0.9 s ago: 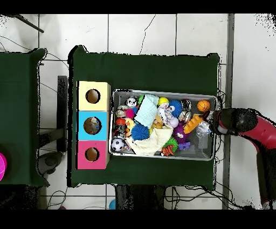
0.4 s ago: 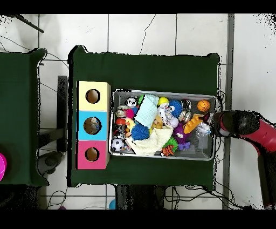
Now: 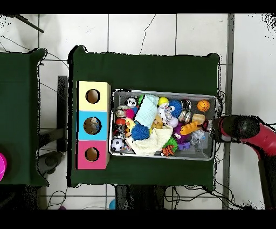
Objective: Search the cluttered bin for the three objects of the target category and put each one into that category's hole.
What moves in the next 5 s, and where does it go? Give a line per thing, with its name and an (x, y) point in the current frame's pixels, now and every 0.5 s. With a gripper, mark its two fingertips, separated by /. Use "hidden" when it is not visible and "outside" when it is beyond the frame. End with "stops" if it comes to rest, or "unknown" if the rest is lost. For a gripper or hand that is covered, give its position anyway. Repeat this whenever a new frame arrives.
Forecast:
clear plastic capsule ball: (198, 137) (197, 140) (197, 140) (197, 140) (197, 140) (197, 140) (197, 142) stops
gripper: (201, 126)/(207, 128) (199, 133)/(206, 133) (199, 133)/(206, 133) (199, 133)/(206, 133) (198, 132)/(205, 132) (197, 131)/(204, 130) (196, 130)/(202, 130) (196, 131)/(196, 131) (196, 132)/(196, 132) (201, 132)/(201, 132) (210, 133)/(213, 133)

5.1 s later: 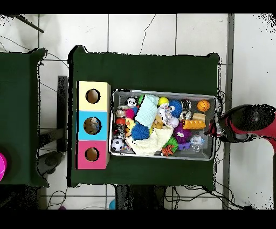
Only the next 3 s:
gripper: (210, 133)/(216, 133) (212, 132)/(220, 132) (212, 134)/(219, 134) (207, 139)/(215, 139) (202, 145)/(209, 144) (200, 149)/(208, 148) (194, 152)/(201, 151)

